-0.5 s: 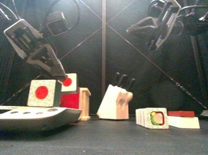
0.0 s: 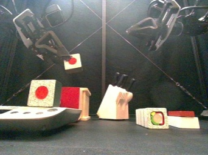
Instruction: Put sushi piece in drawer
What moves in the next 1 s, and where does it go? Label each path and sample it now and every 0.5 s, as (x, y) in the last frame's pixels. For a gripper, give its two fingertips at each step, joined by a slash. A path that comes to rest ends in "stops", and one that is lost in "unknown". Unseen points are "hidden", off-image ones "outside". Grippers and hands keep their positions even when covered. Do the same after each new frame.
sushi piece with red center: (73, 63) (66, 79) (59, 86)
left gripper: (71, 59)/(70, 63) (64, 74)/(63, 77) (57, 83)/(57, 85)

